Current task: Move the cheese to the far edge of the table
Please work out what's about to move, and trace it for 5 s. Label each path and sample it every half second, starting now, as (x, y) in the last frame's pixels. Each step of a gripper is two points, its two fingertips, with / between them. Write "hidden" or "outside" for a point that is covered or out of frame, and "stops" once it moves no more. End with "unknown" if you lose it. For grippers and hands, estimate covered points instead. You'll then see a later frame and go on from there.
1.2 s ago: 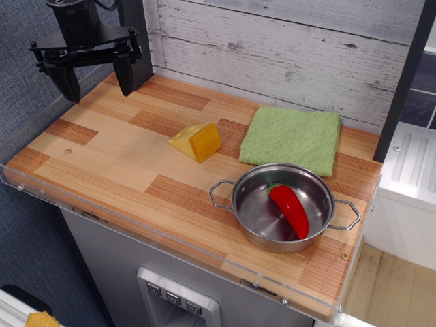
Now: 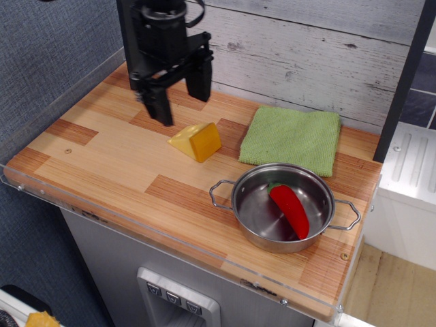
yellow cheese wedge: (198, 141) (198, 141) (198, 141) (198, 141) (198, 140) (198, 140) (169, 126) (133, 109) (115, 107) (114, 113) (111, 117)
black robot gripper: (168, 125)/(204, 102) (182, 134)/(217, 110) (195, 142)/(229, 119) (195, 148)/(227, 125) (195, 153)/(225, 131) (195, 158)/(223, 138) (167, 145)/(193, 125) (131, 128)/(156, 107) (114, 124)/(139, 105) (111, 129)/(136, 109) (99, 115)/(130, 97)

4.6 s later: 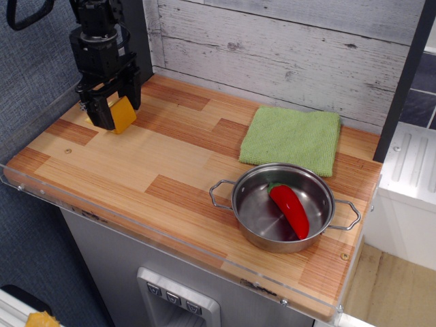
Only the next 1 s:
black robot gripper: (110, 130)/(136, 110) (96, 112)/(128, 93) (82, 93)/(121, 77)

